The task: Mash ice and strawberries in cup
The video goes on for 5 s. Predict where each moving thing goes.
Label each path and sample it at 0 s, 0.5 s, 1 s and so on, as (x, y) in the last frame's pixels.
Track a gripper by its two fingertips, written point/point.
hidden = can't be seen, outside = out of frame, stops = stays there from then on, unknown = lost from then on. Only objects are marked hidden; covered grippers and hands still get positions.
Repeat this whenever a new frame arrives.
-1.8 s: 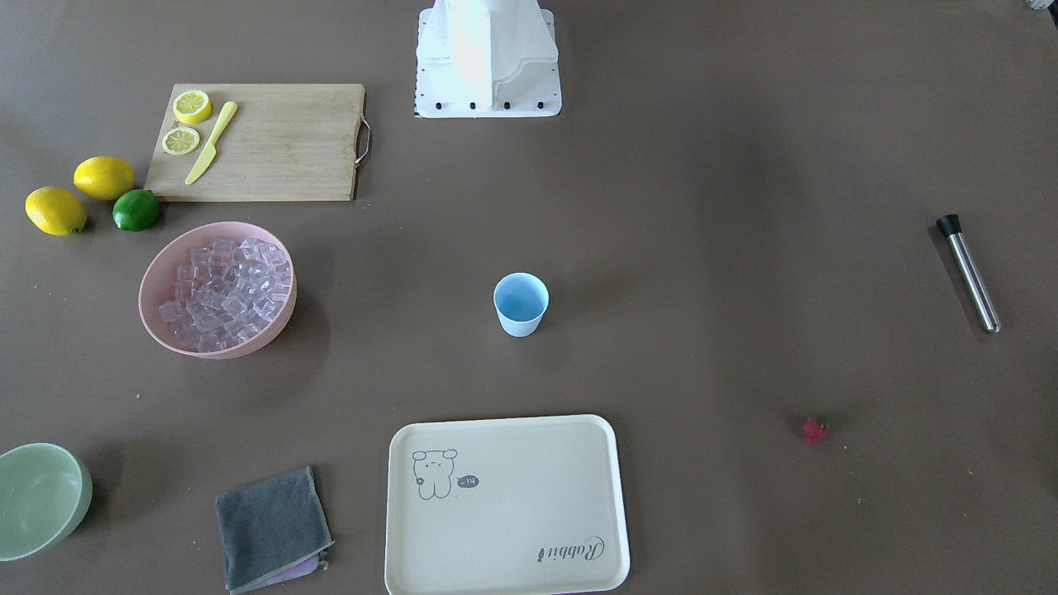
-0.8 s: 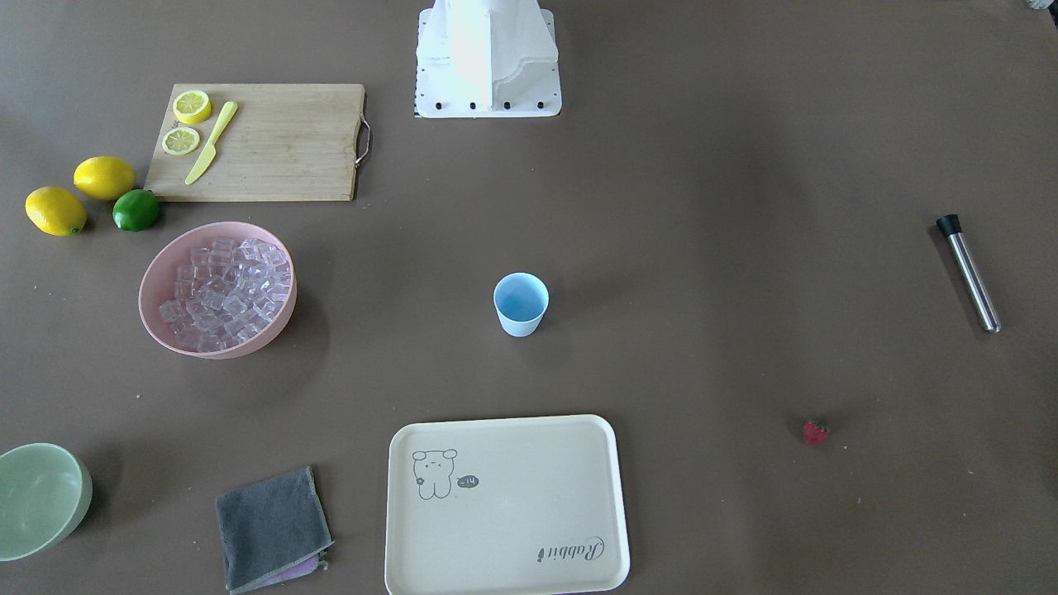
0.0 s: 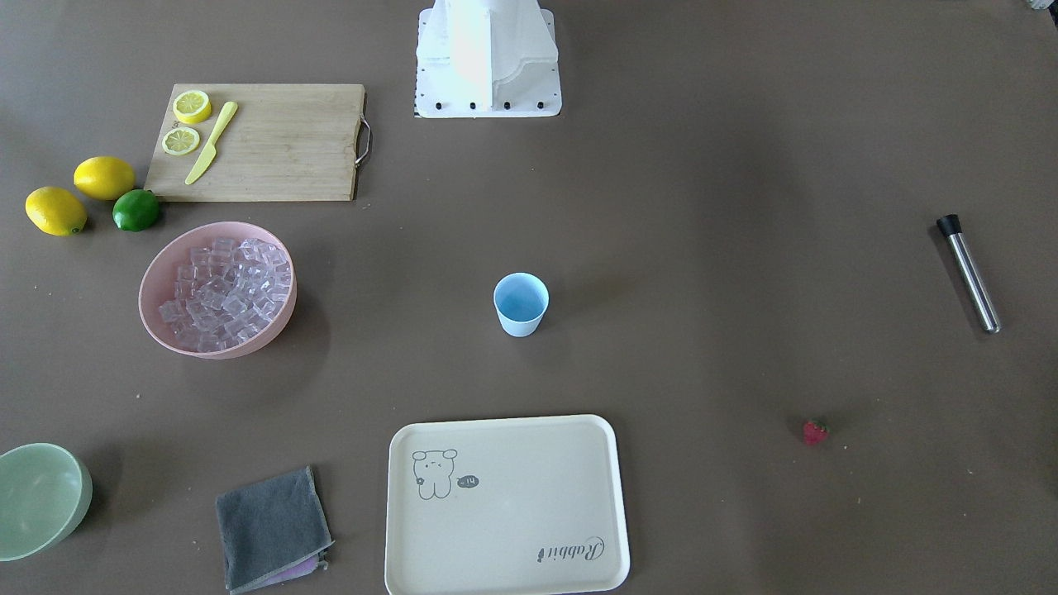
robot's right gripper: outside outside outside (44, 296)/outside (104, 299)/(19, 318) (198, 293)/(131, 311) (237, 286)/(179, 295) (226, 289)/(171, 295) (233, 285)/(185, 291) (227, 268)/(172, 272) (224, 259)/(176, 261)

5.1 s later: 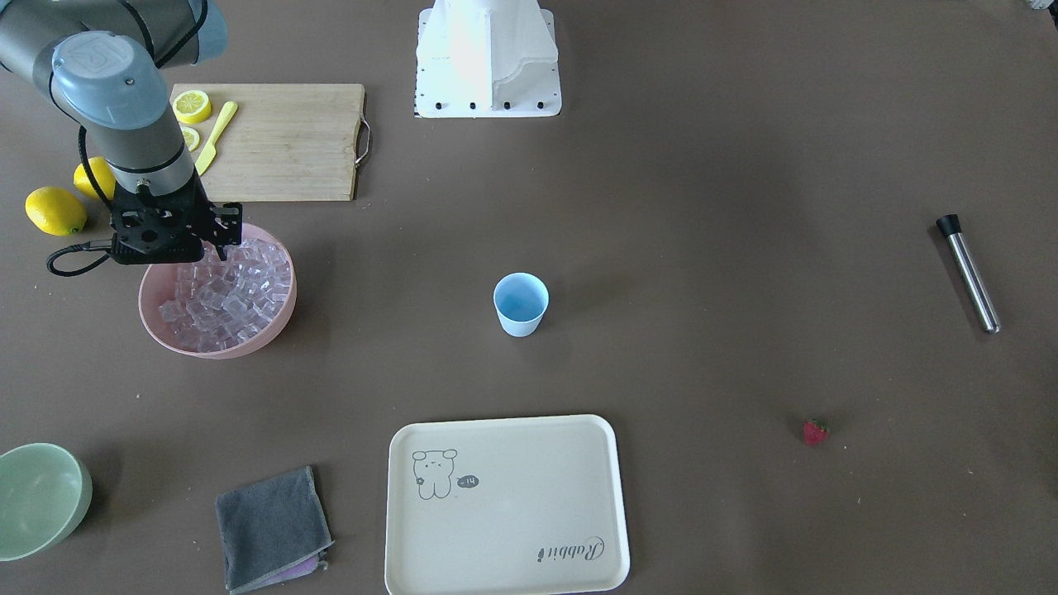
clear ice cube: (225, 248) (225, 248) (225, 248) hidden hidden hidden hidden (351, 269) (422, 281) (493, 294) (522, 302)
robot's right gripper: (223, 256)/(175, 258) (231, 251)/(184, 252) (235, 250)/(194, 250) (234, 248)/(205, 247) (235, 248)/(208, 248) (234, 247)/(214, 247) (259, 244)/(238, 245) (372, 273)/(351, 274) (507, 322)/(488, 324) (532, 320)/(513, 322) (539, 305)/(521, 307)

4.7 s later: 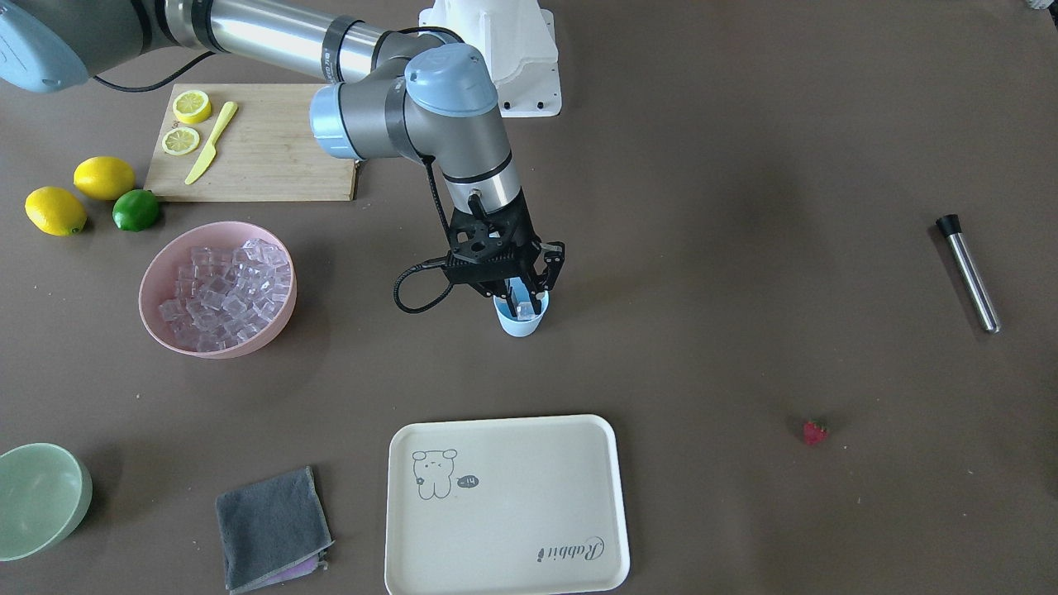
robot's right gripper: (536, 314)/(517, 316) (539, 302)/(519, 305) (534, 285)/(482, 291) (395, 272)/(325, 280) (257, 266)/(182, 269) (228, 270)/(153, 269) (240, 258)/(168, 264) (228, 254)/(156, 260) (224, 252)/(153, 258) (224, 254)/(157, 259) (223, 255)/(181, 259)

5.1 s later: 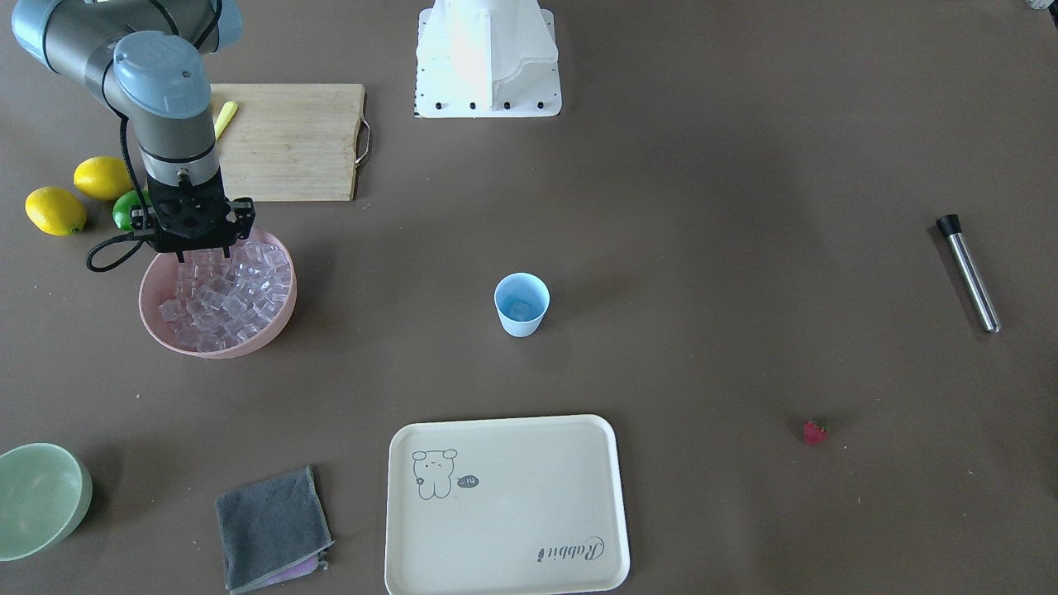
clear ice cube: (202, 258) (201, 259) (200, 259) (209, 259) (221, 259) (307, 268) (407, 278) (506, 287) (524, 295) (522, 302) (521, 309)
robot's right gripper: (225, 254)/(183, 258) (222, 254)/(184, 259) (215, 257)/(185, 260) (208, 256)/(188, 259) (227, 260)/(205, 262) (339, 261)/(317, 263) (473, 281)/(452, 281) (534, 289)/(515, 289) (537, 294)/(513, 295) (542, 290)/(482, 293) (428, 294)/(363, 321)

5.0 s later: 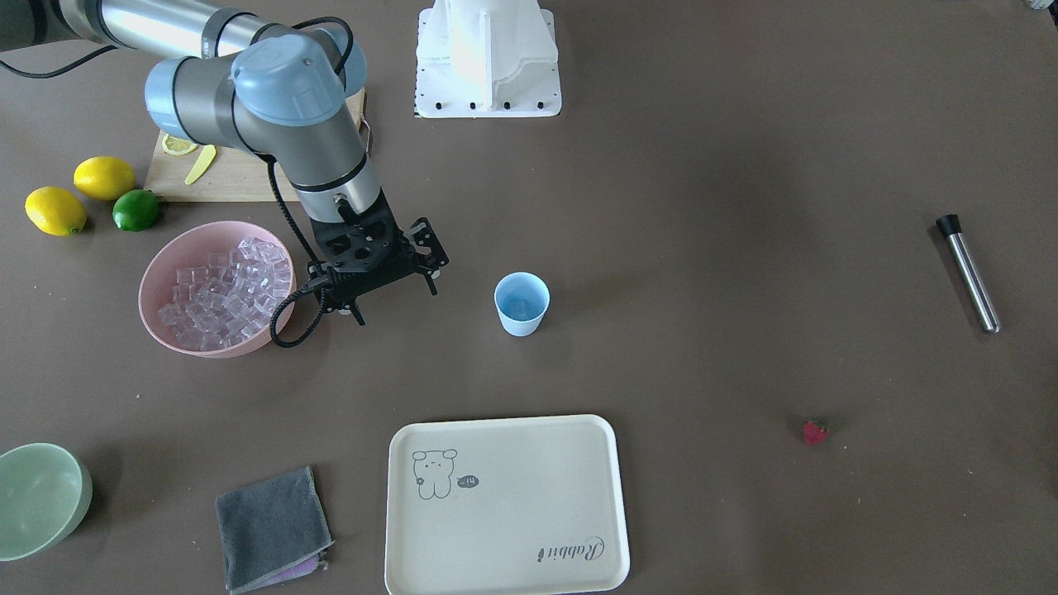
robot's right gripper: (433, 293)/(367, 320) (328, 306)/(267, 351) (266, 299)/(216, 345) (272, 290)/(232, 330) (269, 299)/(243, 326) (266, 306)/(244, 327) (263, 308)/(244, 326) (264, 309)/(247, 323) (265, 310)/(255, 318) (267, 309)/(255, 319) (281, 299)/(242, 330)

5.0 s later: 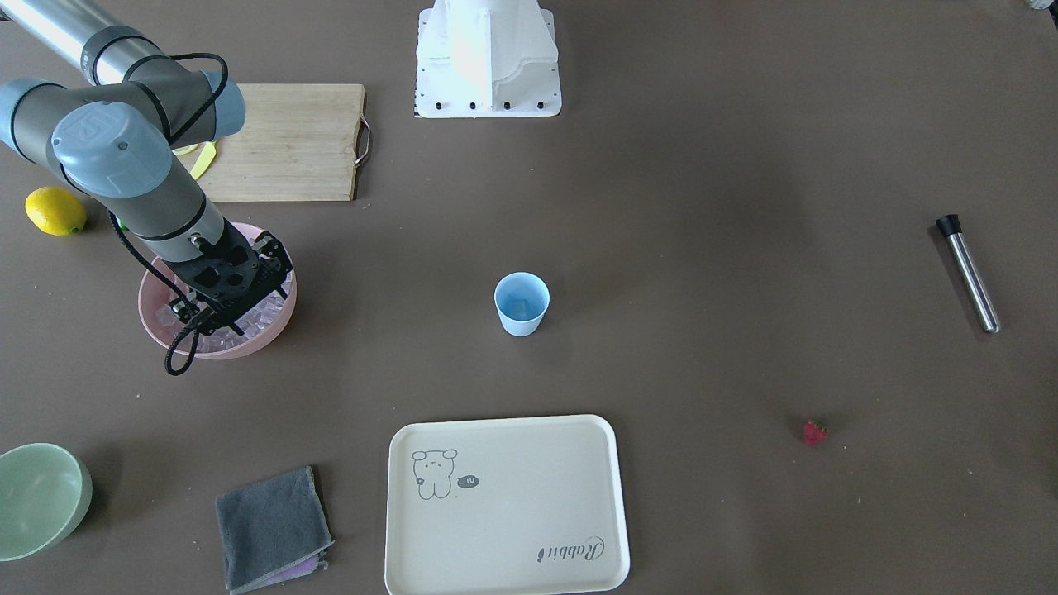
clear ice cube: (255, 316) (255, 316) (255, 316) (277, 312) (372, 294) (468, 276) (518, 271) (517, 281) (521, 296) (527, 307) (527, 307)
robot's right gripper: (280, 299)/(243, 329) (282, 301)/(247, 330) (272, 310)/(255, 324) (262, 302)/(244, 317) (362, 276)/(342, 287) (509, 267)/(489, 275) (528, 265)/(509, 273) (523, 281)/(504, 289) (530, 282)/(501, 293) (535, 273)/(475, 295) (378, 320)/(308, 345)

